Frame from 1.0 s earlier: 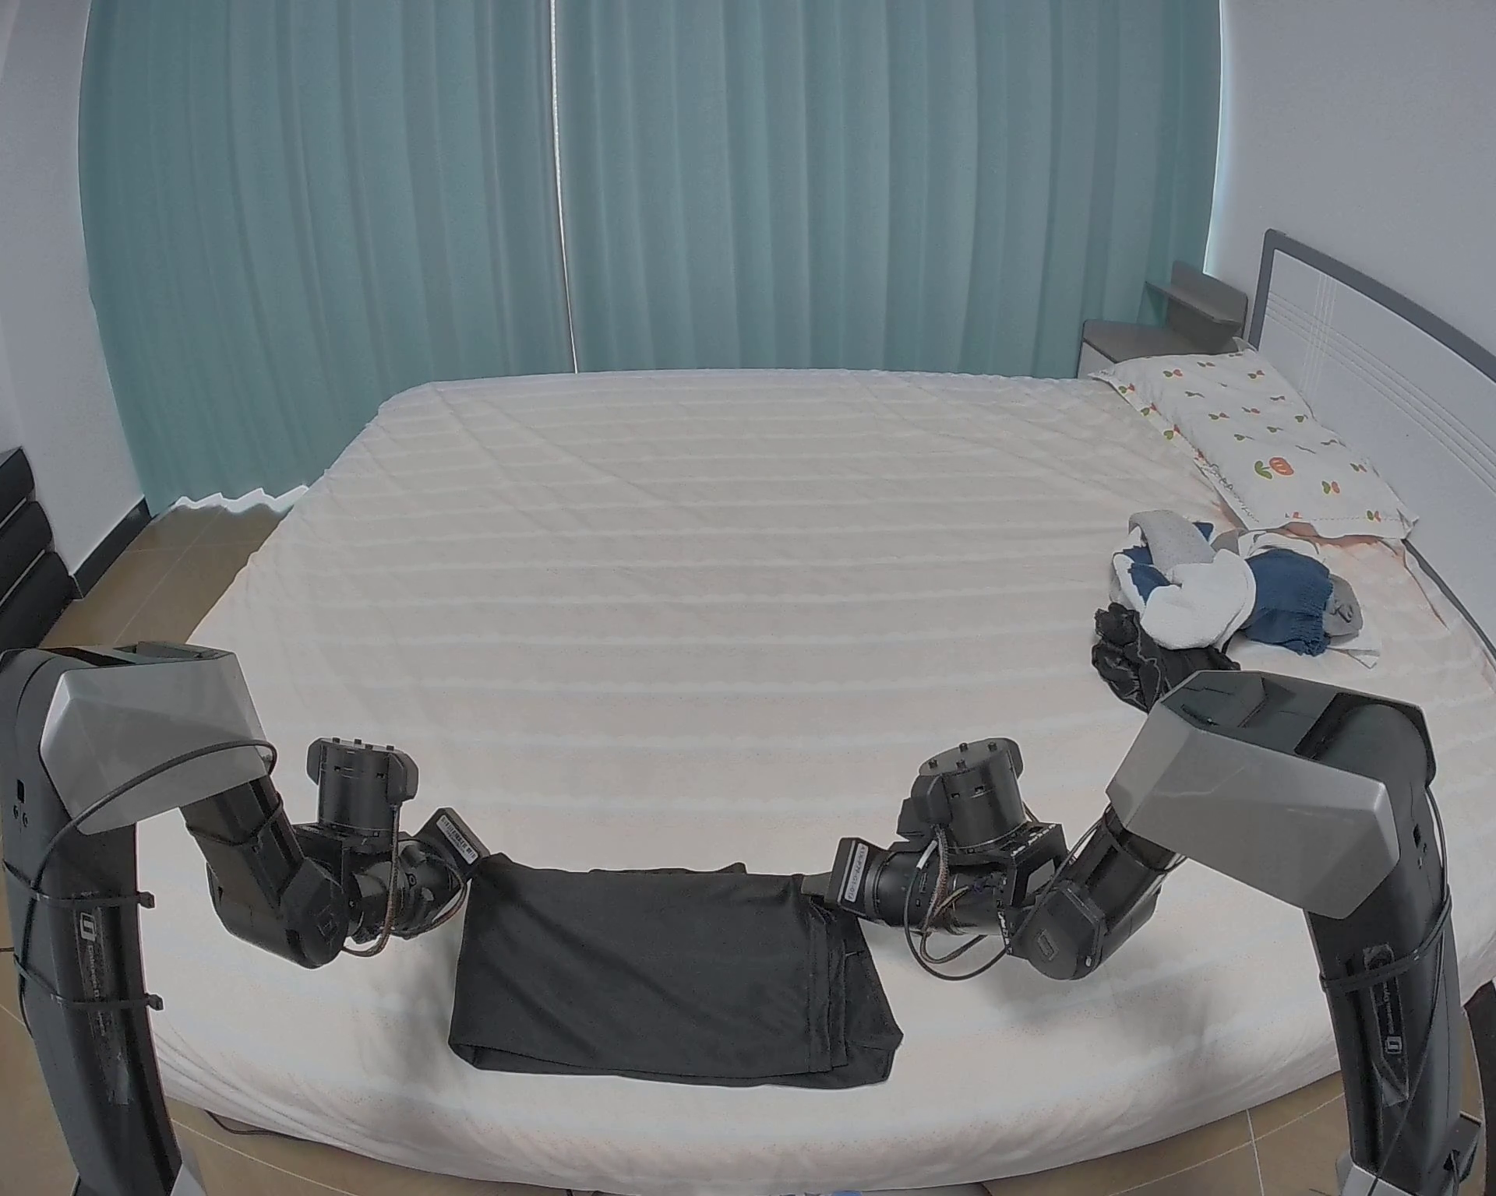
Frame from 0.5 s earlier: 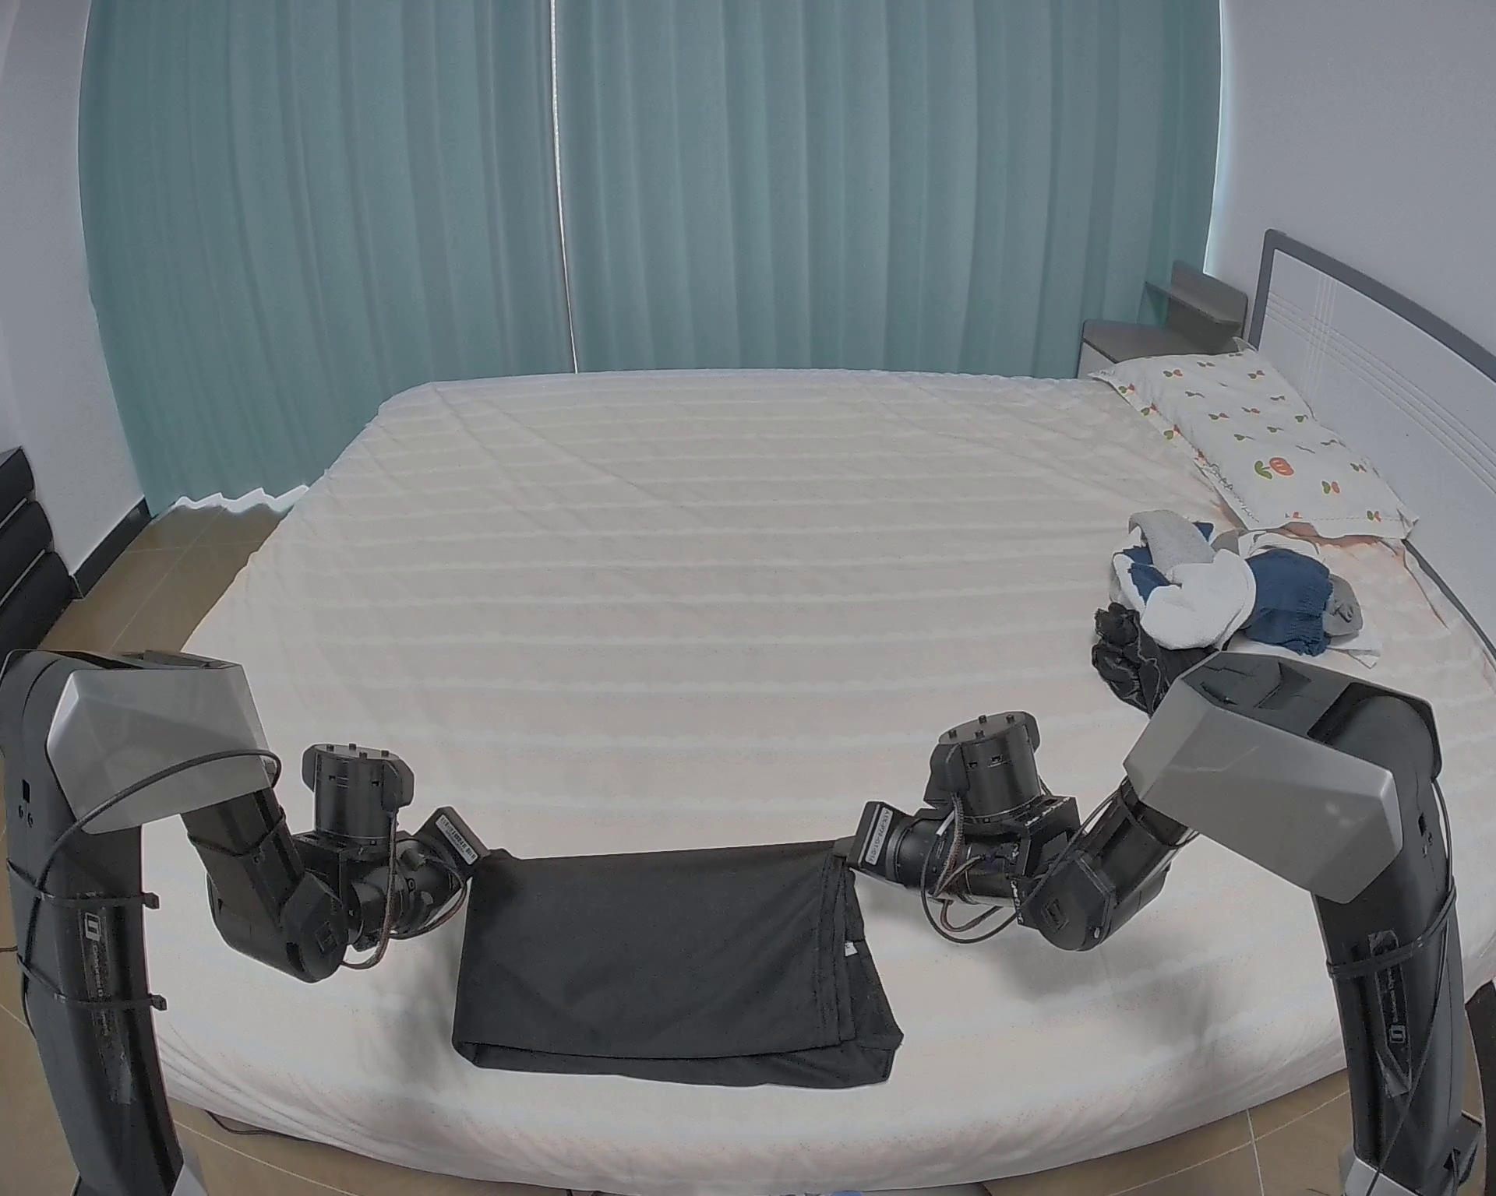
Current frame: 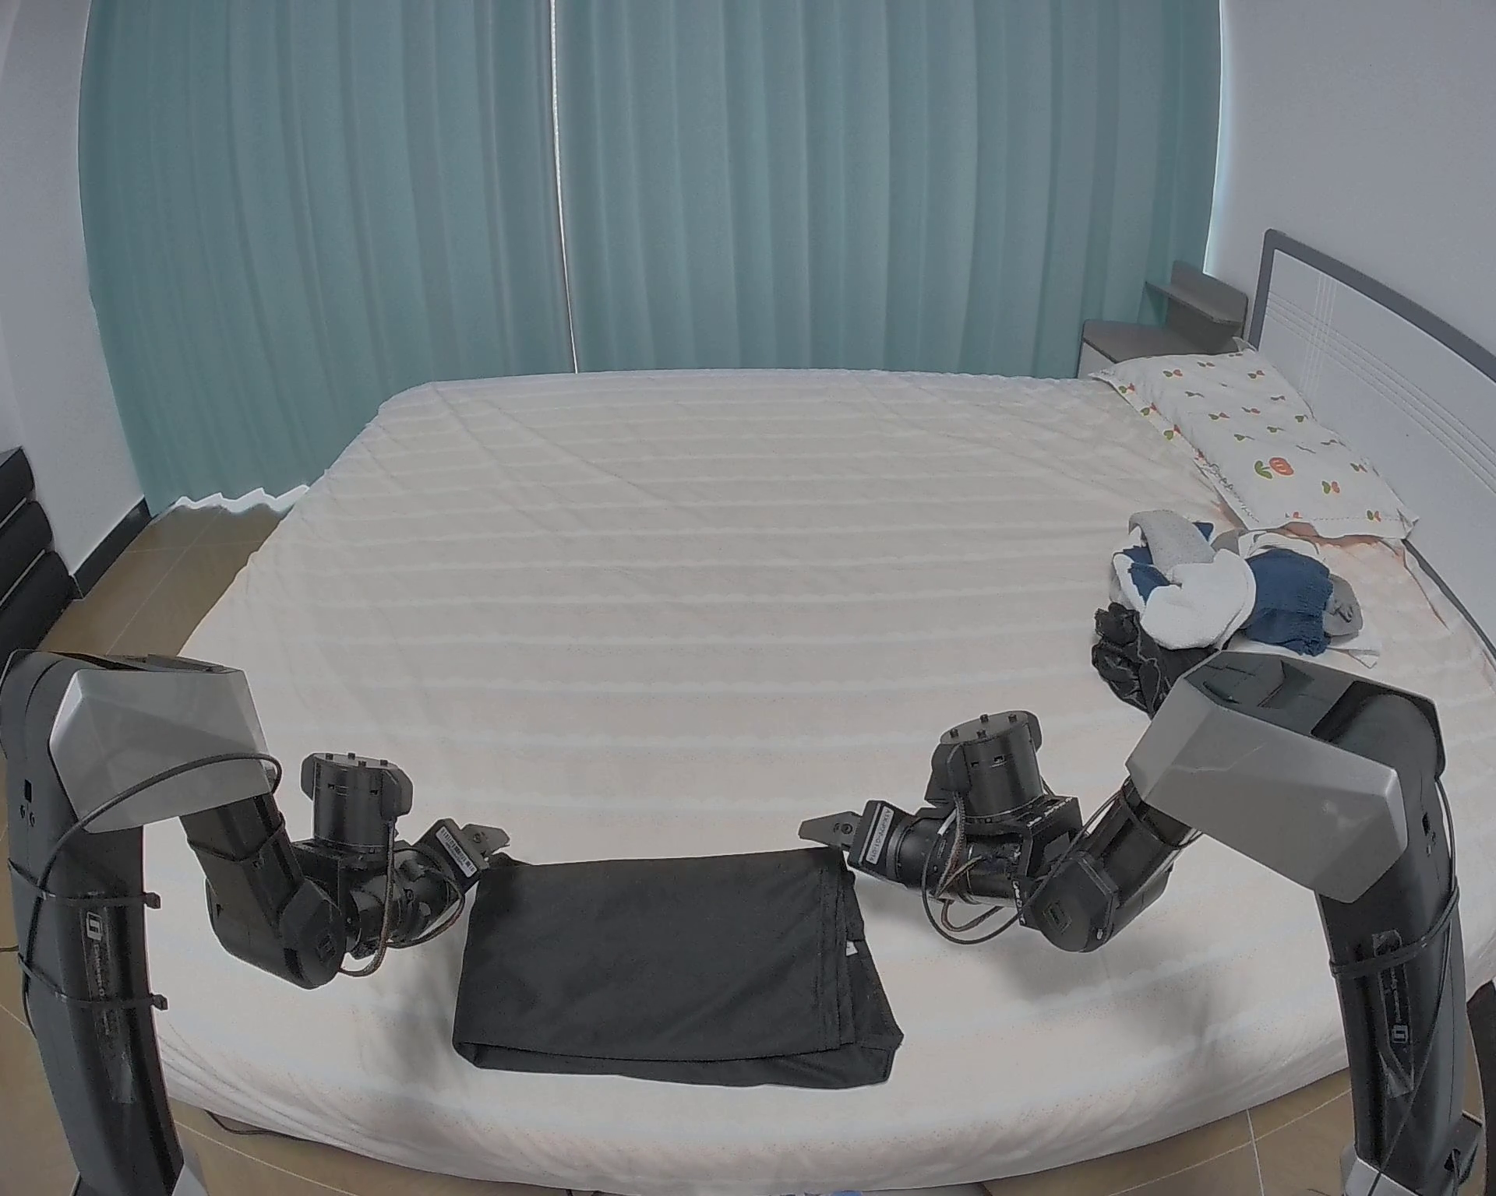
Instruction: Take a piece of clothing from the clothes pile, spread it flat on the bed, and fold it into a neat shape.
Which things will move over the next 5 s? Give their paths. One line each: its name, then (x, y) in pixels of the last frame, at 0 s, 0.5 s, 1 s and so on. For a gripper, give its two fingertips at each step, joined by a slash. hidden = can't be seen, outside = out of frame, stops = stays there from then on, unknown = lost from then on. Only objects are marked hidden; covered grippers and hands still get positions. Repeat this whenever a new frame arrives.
robot's left gripper: (449, 892)/(507, 838) (431, 886)/(488, 817) (414, 876)/(467, 804) (414, 876)/(467, 805) (415, 875)/(467, 804) (412, 878)/(466, 806) (359, 786)/(415, 707) (219, 704)/(288, 633) (90, 769)/(166, 743) outside/(90, 926) outside/(98, 988)
robot's right gripper: (808, 819)/(878, 853) (809, 909)/(897, 930) (771, 990)/(869, 983) (819, 1012)/(825, 1011) (845, 1011)/(851, 1009) (860, 980)/(959, 963) (1015, 868)/(1109, 873) (1181, 780)/(1267, 783) (1342, 874)/(1426, 832) (1399, 1004)/(1489, 940) (1426, 996)/outside

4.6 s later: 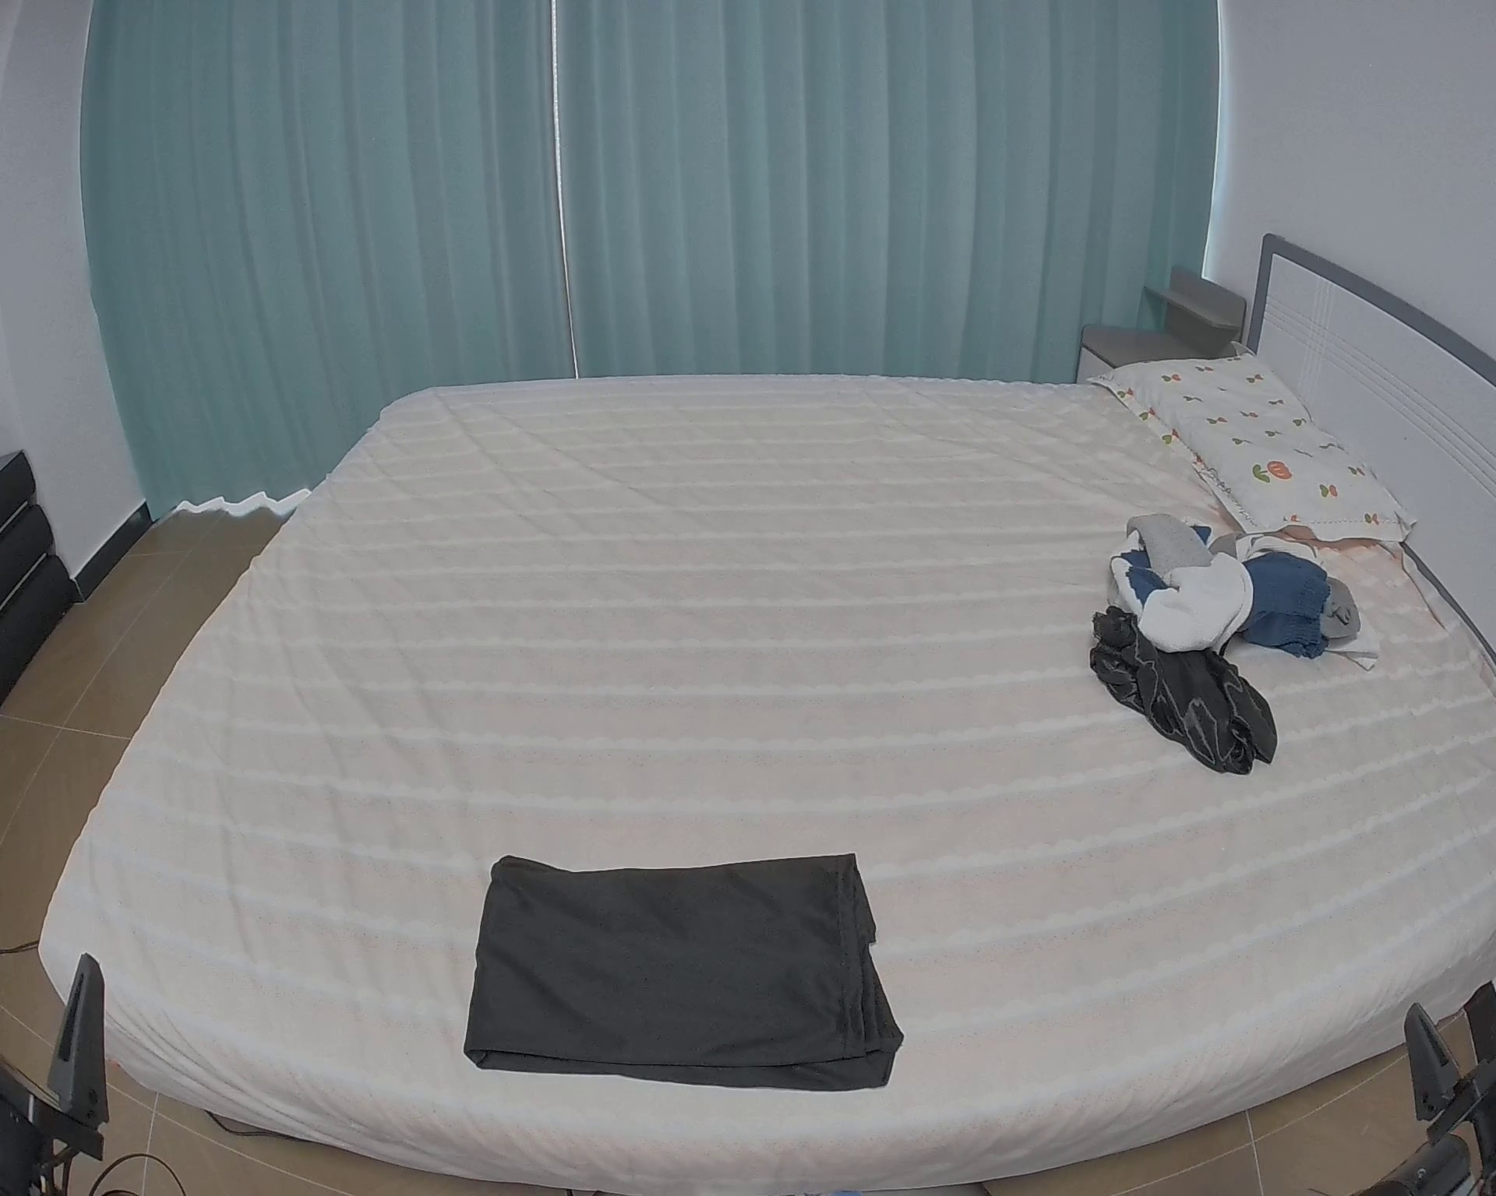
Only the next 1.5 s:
robot's left gripper: outside/(88, 955) outside/(104, 993) (65, 992)/(174, 1051) (72, 998)/(181, 1057)
robot's right gripper: (1416, 1002)/outside (1418, 1002)/outside (1390, 1025)/(1477, 953) (1401, 1012)/(1483, 952)

